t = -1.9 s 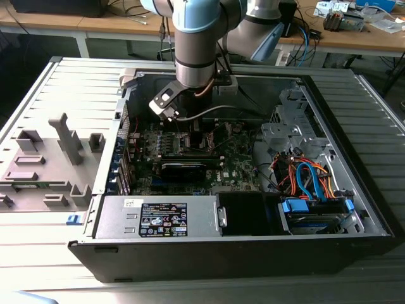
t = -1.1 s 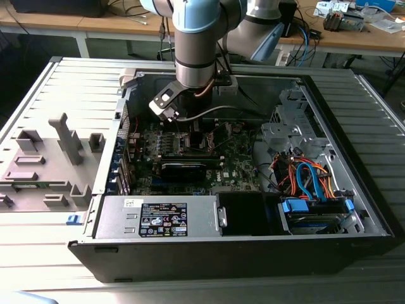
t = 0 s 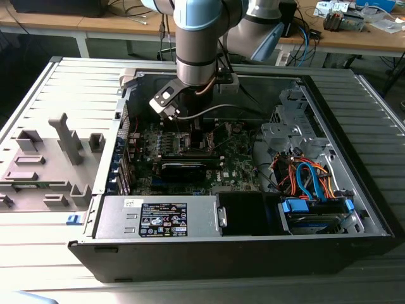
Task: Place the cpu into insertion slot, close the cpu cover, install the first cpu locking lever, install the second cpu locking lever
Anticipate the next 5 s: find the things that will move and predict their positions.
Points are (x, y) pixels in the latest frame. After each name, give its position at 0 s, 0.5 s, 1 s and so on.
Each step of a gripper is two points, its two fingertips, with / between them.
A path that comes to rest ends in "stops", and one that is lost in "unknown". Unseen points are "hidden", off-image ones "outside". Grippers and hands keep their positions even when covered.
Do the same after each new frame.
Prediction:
gripper: (196, 147)/(194, 134) (195, 145)/(194, 134) (195, 140)/(195, 138) (194, 141)/(194, 140) (194, 141)/(194, 141) (194, 138)/(194, 138) (194, 135)/(194, 135) (197, 135)/(197, 135) (197, 132)/(197, 132) (197, 129)/(197, 129) (197, 127)/(197, 127)

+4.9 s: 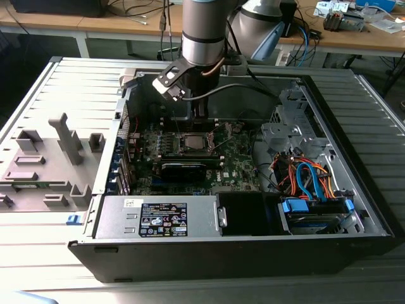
gripper: (197, 128)/(197, 128) (198, 125)/(197, 125) (198, 123)/(198, 123) (198, 121)/(198, 121) (198, 120)/(198, 119) (198, 118)/(198, 118) (198, 118)/(198, 118) (198, 119)/(198, 119) (202, 122)/(202, 122) (204, 122)/(204, 122) (206, 122)/(206, 122)

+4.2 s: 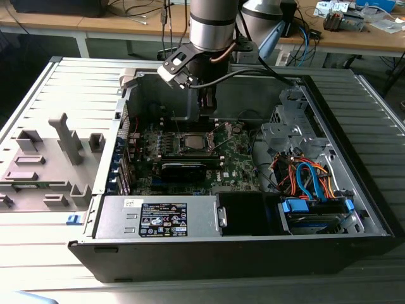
gripper: (204, 122)/(204, 122) (205, 122)/(205, 122) (206, 122)/(206, 122) (208, 122)/(208, 122) (209, 122)/(209, 122) (211, 122)/(211, 122) (212, 122)/(212, 122) (213, 122)/(213, 122) (215, 122)/(214, 122) stops

